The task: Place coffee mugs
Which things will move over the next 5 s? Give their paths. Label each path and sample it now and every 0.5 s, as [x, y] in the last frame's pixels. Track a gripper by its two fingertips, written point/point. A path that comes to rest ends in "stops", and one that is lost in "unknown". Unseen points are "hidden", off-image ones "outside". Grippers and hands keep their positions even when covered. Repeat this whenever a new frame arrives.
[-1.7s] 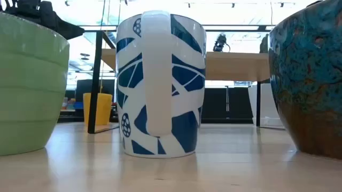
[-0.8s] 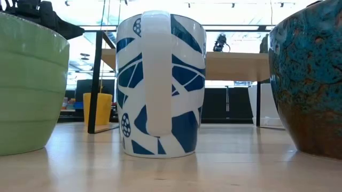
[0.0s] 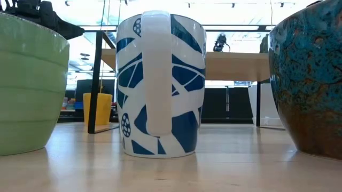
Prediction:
robot's left gripper: [83, 31]/[84, 29] [83, 31]/[84, 29] [83, 30]/[84, 26] [83, 28]/[84, 25] [86, 20]/[87, 18] [103, 26]/[103, 25] [106, 23]/[106, 23] [112, 27]/[112, 26] [112, 34]/[112, 33] [111, 41]/[112, 38] [109, 51]/[110, 47]
robot's right gripper: outside outside outside outside outside outside outside [200, 13]/[200, 13] [176, 43]/[176, 44] [164, 62]/[167, 63] [171, 81]/[175, 83]

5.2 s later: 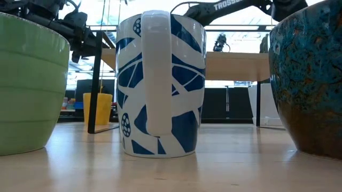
lilac cup: hidden hidden hidden hidden hidden hidden [200, 65] [213, 55] [229, 43] [244, 35] [249, 41]
robot's left gripper: [108, 52]/[110, 48] [108, 52]/[110, 47] [108, 52]/[110, 47] [108, 52]/[110, 47] [108, 52]/[110, 47] [109, 51]/[110, 46] [108, 48]/[110, 44] [109, 38]/[111, 35] [108, 32]/[111, 29] stops
robot's right gripper: [174, 84]/[178, 86] [176, 94]/[181, 97] [173, 95]/[178, 97] [175, 96]/[175, 96] [176, 92]/[176, 92] [186, 82]/[187, 82] [202, 59]/[202, 60] [213, 31]/[214, 31] [248, 24]/[249, 25] [250, 30]/[251, 31] [250, 37]/[251, 37]

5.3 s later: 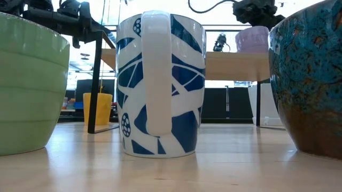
robot's right gripper: [259, 39]/[260, 39] [258, 42]/[258, 42] [257, 44]/[261, 45] [252, 31]/[259, 34] [261, 4]/[267, 11] outside outside outside outside outside outside

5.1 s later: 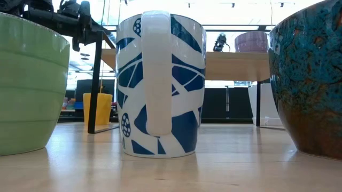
pink ribbed mug: hidden [314, 19] [277, 18] [263, 17] [268, 16] [275, 21] [275, 28] [276, 30] [273, 33] stops
robot's right gripper: outside outside outside outside outside outside outside outside/[272, 1] [264, 2]/[268, 8] [263, 4]/[267, 9] [261, 7]/[265, 12]

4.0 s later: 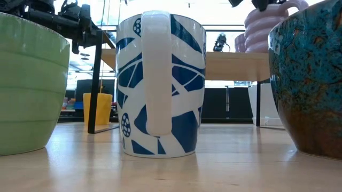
robot's left gripper: [108, 40]/[111, 35] [109, 40]/[111, 35] [108, 40]/[111, 36] [108, 40]/[111, 36] [108, 40]/[111, 36] [109, 40]/[111, 35] [111, 37]/[112, 32] [111, 55]/[114, 53] [96, 71]/[95, 70] [96, 89]/[89, 92] [93, 98]/[88, 101]
robot's right gripper: [264, 2]/[268, 8] [263, 4]/[267, 9] [261, 7]/[265, 12] outside/[268, 8] [260, 1]/[264, 7] [258, 5]/[261, 8] outside outside outside stops

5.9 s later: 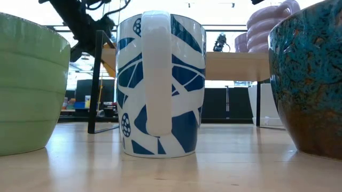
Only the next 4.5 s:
yellow mug: [115, 59] hidden hidden [205, 35] [208, 45] [211, 44] [215, 44] [219, 46] [221, 47] [222, 47]
robot's left gripper: [107, 59]/[106, 60] [130, 34]/[130, 35] [156, 29]/[155, 29] [191, 24]/[190, 25] [197, 43]/[196, 44] [199, 41]/[198, 42] [204, 36]/[200, 40] [209, 30]/[204, 35] [213, 35]/[207, 42] [215, 34]/[210, 41]

